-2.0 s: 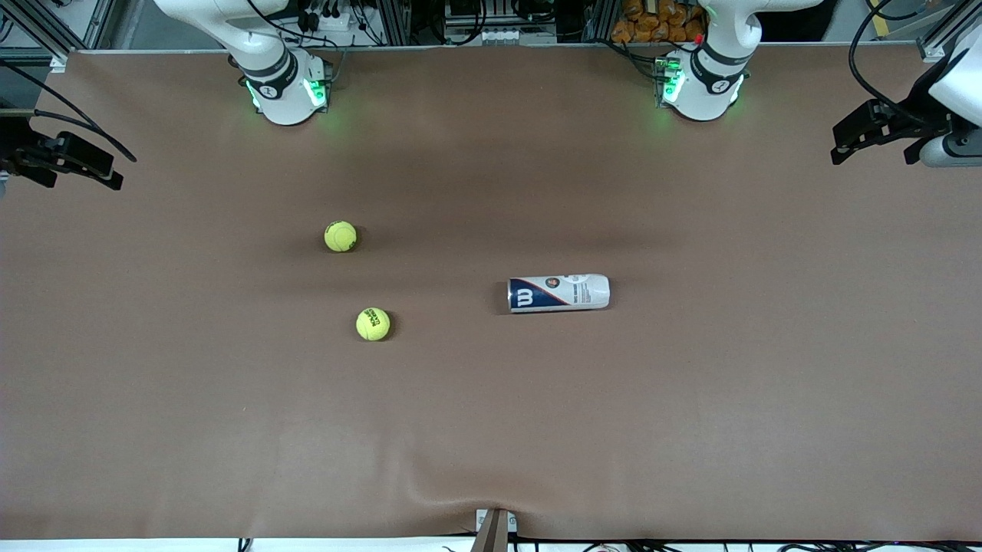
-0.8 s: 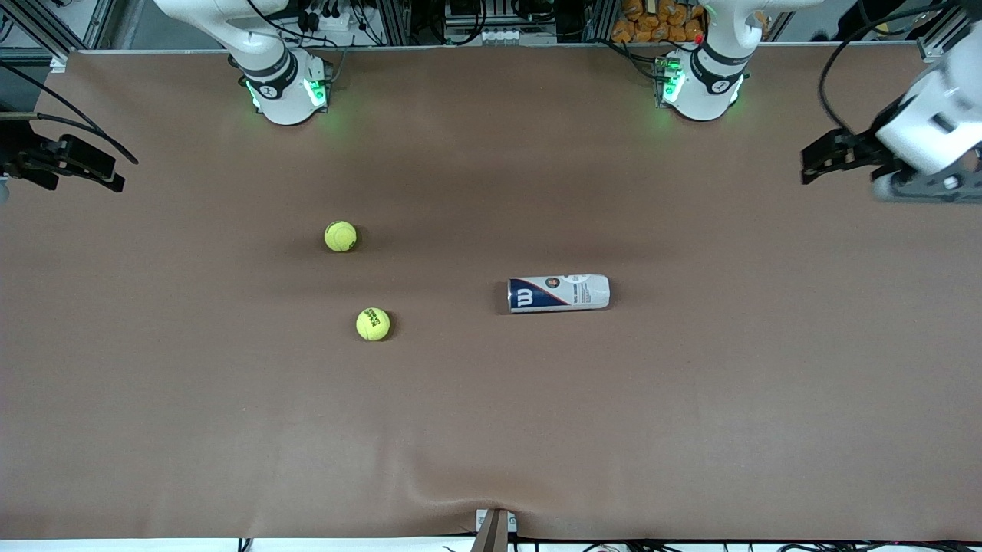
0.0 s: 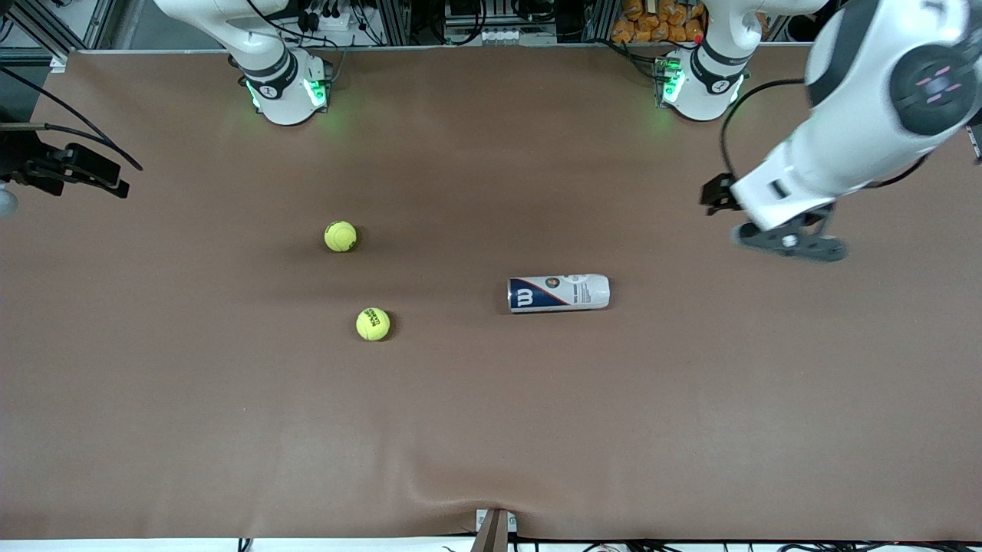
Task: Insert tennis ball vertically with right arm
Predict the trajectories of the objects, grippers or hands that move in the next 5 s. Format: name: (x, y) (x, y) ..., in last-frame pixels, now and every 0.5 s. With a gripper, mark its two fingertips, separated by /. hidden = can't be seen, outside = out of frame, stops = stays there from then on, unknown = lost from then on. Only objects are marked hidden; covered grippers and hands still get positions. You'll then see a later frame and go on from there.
robot's left gripper: (711, 211)/(770, 222) (635, 234)/(686, 252) (588, 252)/(634, 272) (589, 253)/(634, 276) (594, 255)/(638, 280) (573, 258)/(612, 287) (556, 268)/(579, 306) (558, 275)/(569, 314) (566, 279)/(570, 318) (572, 278)/(571, 317) (584, 277)/(584, 316)
robot's right gripper: (65, 191)/(126, 192) (91, 198)/(150, 198) (147, 201)/(203, 200) (205, 220)/(255, 216) (257, 226)/(304, 224) (274, 232)/(317, 230) (299, 238)/(340, 239) (313, 238)/(352, 240) (315, 240)/(353, 242) (320, 238)/(355, 239) (326, 231)/(353, 231)

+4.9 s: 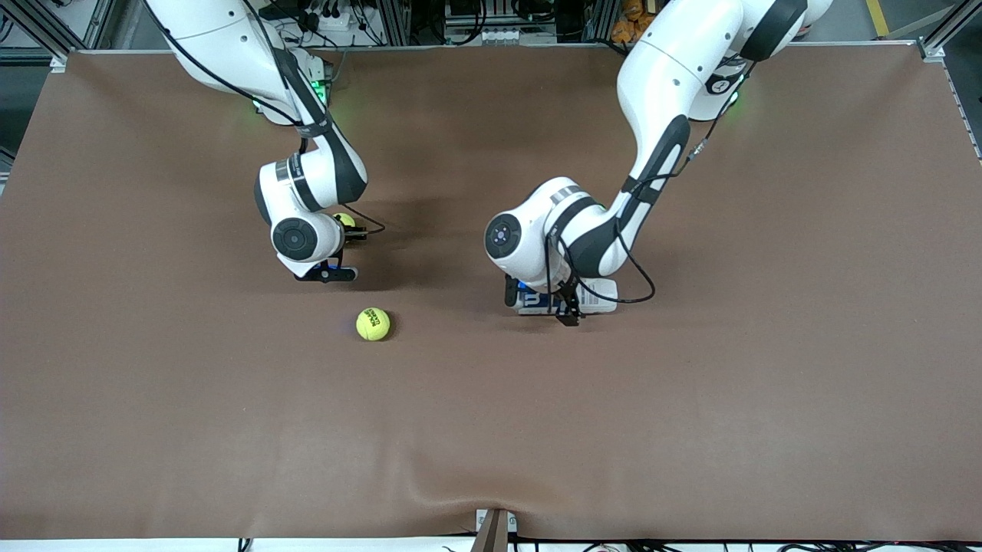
yellow tennis ball: (339, 228) (303, 233) (228, 243) (167, 252) (158, 254) (159, 255) (161, 255) (161, 255) (164, 257) (173, 258) (210, 262)
white and blue tennis ball can: (566, 296) (567, 296) (568, 296) (568, 296) (568, 296) (566, 297) (521, 301) (462, 307) (426, 309) (423, 305) (434, 309)
robot's left gripper: (582, 276)/(581, 315) (588, 273)/(594, 311) (587, 273)/(597, 310) (586, 275)/(595, 312) (587, 281)/(594, 310) (588, 283)/(593, 309) (547, 291)/(553, 318) (477, 307)/(485, 334) (425, 312)/(437, 337) (423, 314)/(439, 336) (436, 315)/(454, 335)
robot's right gripper: (328, 231)/(354, 232) (298, 234)/(329, 234) (222, 252)/(257, 254) (150, 259)/(187, 263) (150, 261)/(186, 266) (150, 262)/(187, 266) (152, 262)/(189, 266) (153, 262)/(190, 267) (154, 262)/(190, 267) (162, 264)/(198, 270) (212, 263)/(247, 273)

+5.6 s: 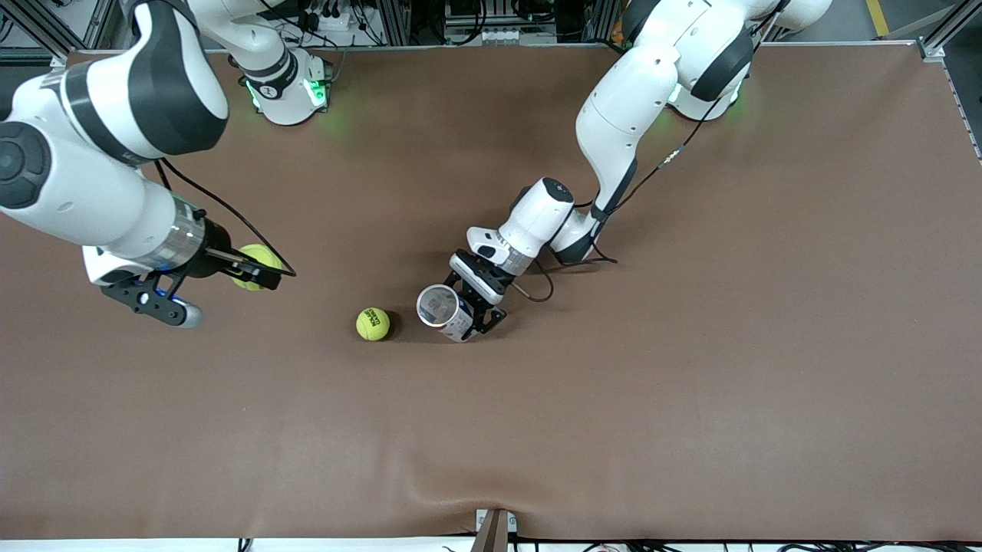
yellow tennis ball: (256, 267) (290, 268) (325, 268) (368, 270) (410, 271) (433, 281) (440, 294) (442, 294) (445, 300) (456, 316) (458, 322)
robot's right gripper: (243, 269)/(276, 282) (279, 269)/(309, 287) (315, 267)/(343, 287) (356, 263)/(383, 284) (404, 265)/(432, 283) (427, 280)/(457, 295) (431, 291)/(461, 305) (431, 291)/(461, 305) (431, 293)/(464, 309) (428, 293)/(467, 311) (414, 287)/(457, 309)

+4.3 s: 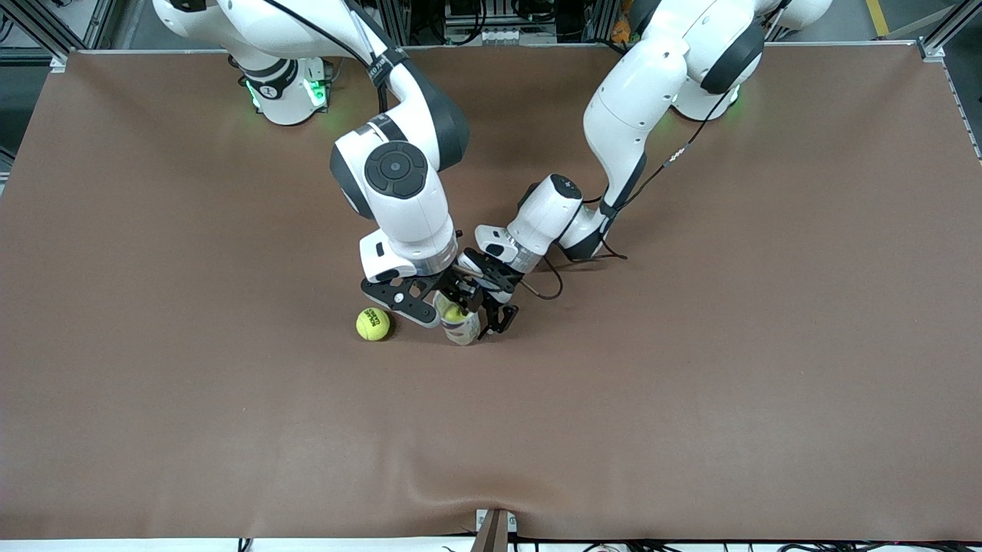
yellow tennis ball with black logo: (373, 324) (373, 324) (373, 324) (373, 324) (373, 324) (373, 324) (373, 324) (373, 324) (371, 323) (358, 316) (345, 308)
robot's right gripper: (429, 293)/(466, 311) (423, 292)/(466, 312) (375, 282)/(422, 302) (324, 296)/(373, 312) (305, 307)/(354, 313) (329, 315)/(372, 320) (342, 314)/(382, 320) (347, 319)/(387, 325) (357, 320)/(389, 326) (356, 319)/(384, 324) (331, 303)/(363, 309)

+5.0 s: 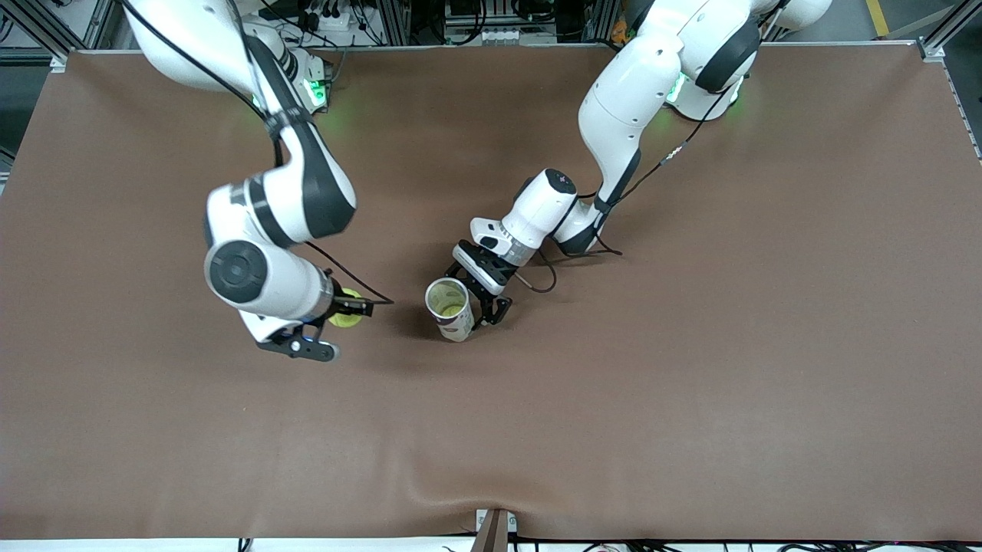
yellow tennis ball with black logo: (345, 308) (378, 292) (411, 276) (439, 293) (441, 299) (444, 303) stops
robot's left gripper: (445, 301)/(472, 329) (444, 301)/(472, 329) (444, 300)/(471, 329) (444, 300)/(471, 329) (444, 300)/(471, 329) (444, 300)/(472, 328) (451, 296)/(478, 323) (468, 284)/(497, 312) (497, 281)/(530, 310) (540, 279)/(577, 309) (630, 268)/(675, 296)
robot's right gripper: (331, 303)/(363, 309) (342, 285)/(375, 296) (402, 266)/(433, 281) (434, 279)/(463, 294) (431, 283)/(460, 298) (423, 281)/(464, 303) (388, 282)/(432, 301) (255, 255)/(305, 274) (114, 247)/(167, 268) (33, 242)/(86, 265) (5, 238)/(60, 255)

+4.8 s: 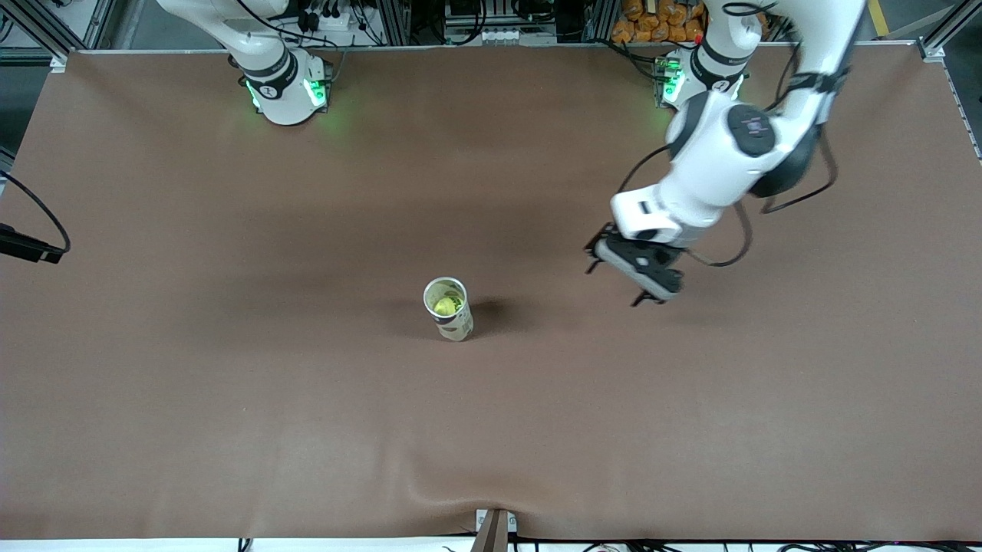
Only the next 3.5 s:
robot's left gripper: (589, 274)/(630, 304) (692, 264)/(743, 291) (789, 253)/(849, 274) (848, 226)/(913, 243) (859, 186)/(926, 200) (854, 192)/(922, 203) (822, 202)/(890, 211) (817, 199)/(885, 208)
robot's right gripper: (7, 236)/(60, 257) outside/(56, 248) outside/(52, 214) outside/(52, 206) outside/(54, 205) outside/(60, 189) (17, 182)/(79, 187) (17, 175)/(79, 180)

